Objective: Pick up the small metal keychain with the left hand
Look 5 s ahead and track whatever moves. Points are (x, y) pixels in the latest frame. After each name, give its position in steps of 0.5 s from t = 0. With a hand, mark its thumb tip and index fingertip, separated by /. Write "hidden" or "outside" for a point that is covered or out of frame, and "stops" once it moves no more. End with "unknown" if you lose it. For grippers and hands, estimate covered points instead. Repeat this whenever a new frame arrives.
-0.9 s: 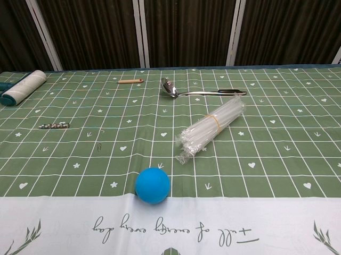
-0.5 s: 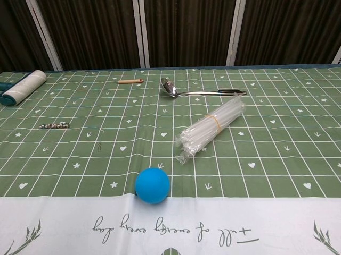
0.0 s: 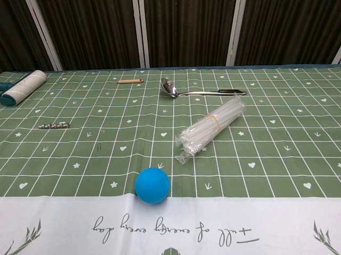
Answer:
small metal keychain: (55, 126) (55, 126) (55, 126) (55, 126) (55, 126) (57, 126) (59, 126) (62, 126) (65, 118) (66, 101) (75, 102)
silver five-fingered robot hand: outside (0, 108)/(5, 96) (14, 118)/(17, 109) (27, 124)/(29, 118) (35, 127)/(37, 122) (41, 129)/(42, 125) (45, 129)/(46, 125) (48, 127)/(49, 123) (50, 114)/(52, 111) (53, 92)/(55, 89) (64, 91)/(66, 88)

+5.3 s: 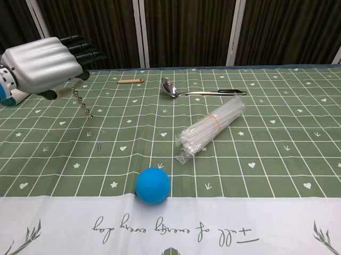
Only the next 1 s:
small metal keychain: (82, 103) (88, 119) (85, 122)
silver five-fingered robot hand: (71, 90)/(73, 87) (78, 106)/(80, 103) (74, 109)/(76, 107)

